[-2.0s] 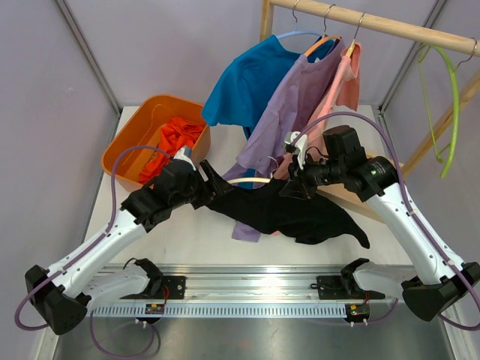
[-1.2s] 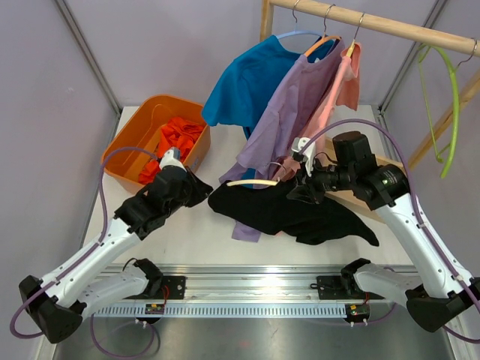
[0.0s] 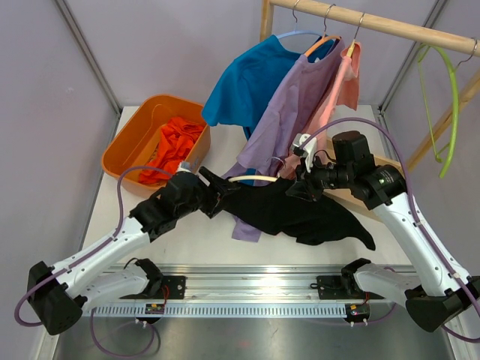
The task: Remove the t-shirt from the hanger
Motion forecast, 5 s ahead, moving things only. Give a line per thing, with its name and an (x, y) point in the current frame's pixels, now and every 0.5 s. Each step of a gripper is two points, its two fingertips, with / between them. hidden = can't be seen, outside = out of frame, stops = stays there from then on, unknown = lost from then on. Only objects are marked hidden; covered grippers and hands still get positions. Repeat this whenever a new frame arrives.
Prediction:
black t-shirt: (295, 211) (295, 212) (296, 212) (296, 210) (297, 208) (296, 204) (296, 203) (294, 201) (296, 204) (297, 207) (299, 208)
cream hanger: (280, 184) (280, 184) (280, 184) (280, 187) (279, 187) (280, 183) (278, 185) (274, 190) (273, 193) stops
robot's left gripper: (229, 202)/(238, 186) (234, 198)/(240, 183) (236, 191)/(237, 189) (216, 185)/(216, 185) (213, 185)/(214, 185) (214, 184)/(214, 184) (218, 188)/(218, 188) (211, 186)/(212, 186) (211, 191)/(211, 191) (194, 191)/(208, 192) (208, 187)/(220, 207)
robot's right gripper: (287, 191)/(288, 188) (286, 191)/(288, 189) (287, 193)/(288, 190) (291, 196)/(293, 193) (290, 193)/(290, 190) (291, 190)/(292, 187) (289, 190)/(290, 186) (288, 196)/(288, 192) (285, 196)/(285, 193) (284, 198)/(284, 195) (282, 200)/(282, 197)

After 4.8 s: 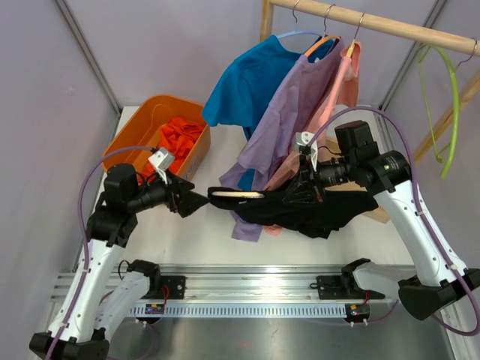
black t-shirt: (297, 208) (302, 210) (296, 212) (293, 216) (287, 215) (294, 214) (295, 212) stops
cream hanger: (273, 196) (273, 199) (271, 200) (271, 205) (269, 203) (280, 190) (280, 186) stops
robot's left gripper: (195, 186)/(209, 198) (231, 190)/(237, 212) (238, 204)/(238, 206) (240, 211)/(241, 213) (239, 204)/(240, 207) (205, 172)/(228, 191) (208, 201)/(228, 193) (219, 189)/(230, 180) (221, 186)/(227, 181) (217, 182)/(217, 181) (211, 186)/(211, 186)
robot's right gripper: (283, 199)/(283, 196) (282, 203)/(282, 200) (283, 199)/(283, 196) (273, 211)/(272, 198) (272, 205)/(272, 203) (284, 197)/(285, 194) (284, 193)/(285, 190) stops

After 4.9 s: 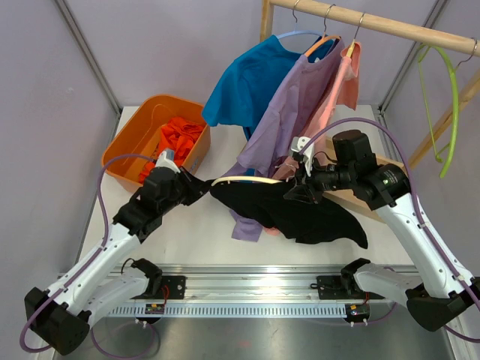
black t-shirt: (291, 211) (294, 209) (293, 206) (295, 214) (295, 219) (294, 219) (289, 216) (280, 213) (280, 214) (281, 212) (284, 212)
cream hanger: (279, 187) (281, 182) (281, 176) (281, 188) (277, 208) (275, 208) (266, 209) (245, 211) (248, 212) (248, 209) (241, 210)
robot's left gripper: (209, 185)/(209, 185) (215, 188)/(215, 188) (219, 193)/(221, 193) (196, 182)/(214, 200) (241, 190)/(247, 217) (251, 209)/(251, 213) (241, 212)/(241, 214) (229, 218)/(230, 220) (235, 217)/(236, 217) (240, 210)/(240, 210) (232, 213)/(233, 213)
robot's right gripper: (285, 194)/(286, 191) (285, 187)/(286, 184) (283, 181)/(285, 178) (285, 193)/(285, 190) (274, 209)/(274, 206) (275, 210)/(275, 207) (279, 210)/(280, 192) (295, 219)/(298, 197) (287, 216)/(293, 196) (284, 207)/(284, 207) (295, 198)/(295, 198)

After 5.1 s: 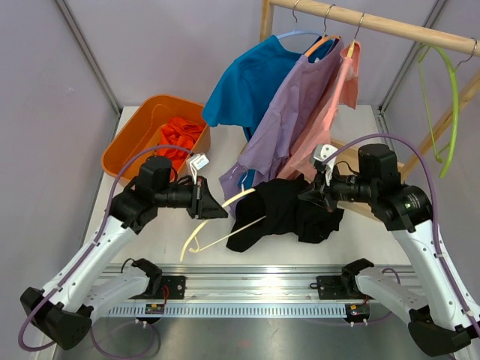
black t-shirt: (284, 212) (285, 212) (284, 216) (283, 221) (286, 227) stops
cream hanger: (240, 211) (212, 212) (208, 211) (231, 219) (258, 222) (266, 220) (269, 217) (275, 215) (289, 173) (328, 149) (368, 125)
robot's left gripper: (227, 213)/(228, 214) (190, 228)/(191, 230) (182, 224)/(183, 226) (212, 224)/(212, 225) (240, 224)/(240, 226) (248, 215)/(248, 217) (249, 214)/(248, 216) (253, 210)/(253, 212) (204, 144)/(220, 183) (179, 158)/(202, 185) (190, 159)/(213, 184)
robot's right gripper: (299, 194)/(299, 194) (325, 184)/(325, 184) (310, 214)/(312, 209) (312, 229)/(312, 205) (304, 222)/(301, 197) (300, 236)/(297, 216) (305, 236)/(305, 221) (305, 230)/(305, 226) (319, 198)/(320, 195) (386, 141)/(391, 138) (400, 149)/(405, 148)

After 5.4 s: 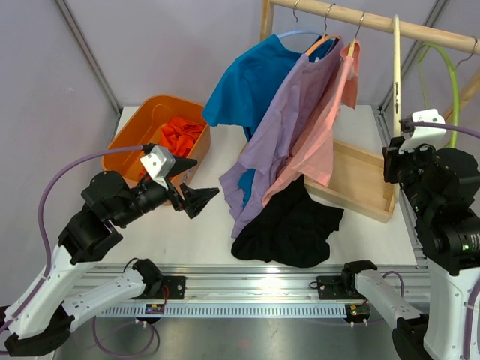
cream hanger: (397, 106) (379, 118) (379, 130) (390, 125) (385, 116) (401, 98) (416, 81) (411, 83) (409, 90) (407, 84) (403, 85)
robot's left gripper: (199, 162)/(220, 188) (207, 169)/(225, 195) (204, 170)/(223, 197) (205, 172)/(224, 198) (206, 175)/(224, 201) (207, 176)/(225, 202) (212, 180)/(228, 205) (223, 189)/(237, 213) (232, 196)/(245, 216) (262, 220)/(280, 240) (276, 232)/(286, 236)
robot's right gripper: (385, 147)/(389, 146) (366, 153)/(369, 152) (364, 158)/(367, 157) (374, 142)/(377, 142) (367, 129)/(371, 129) (381, 101)/(384, 102) (401, 80)/(403, 82) (392, 88)/(394, 89) (384, 85)/(405, 96) (371, 144)/(411, 132) (349, 176)/(379, 165)

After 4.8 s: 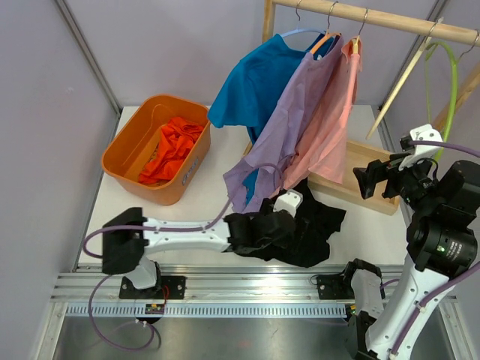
black t-shirt: (289, 227) (290, 226) (233, 188) (186, 134) (157, 102) (163, 121) (175, 147) (174, 148) (174, 148) stops
cream hanger: (405, 77) (397, 86) (406, 88) stops
robot's left gripper: (275, 222)/(299, 236) (273, 237)/(273, 237) (208, 160)/(208, 160) (143, 64)/(143, 64) (91, 30)/(91, 29) (126, 66)/(127, 66) (152, 152)/(159, 149) (139, 127)/(163, 117) (184, 140)/(205, 141) (195, 146)/(197, 146) (195, 144)/(196, 145)
robot's right gripper: (357, 167)/(391, 155) (344, 181)/(374, 170) (342, 181)/(370, 170) (341, 178)/(368, 168) (341, 176)/(367, 166) (340, 176)/(365, 166) (338, 177)/(363, 167) stops

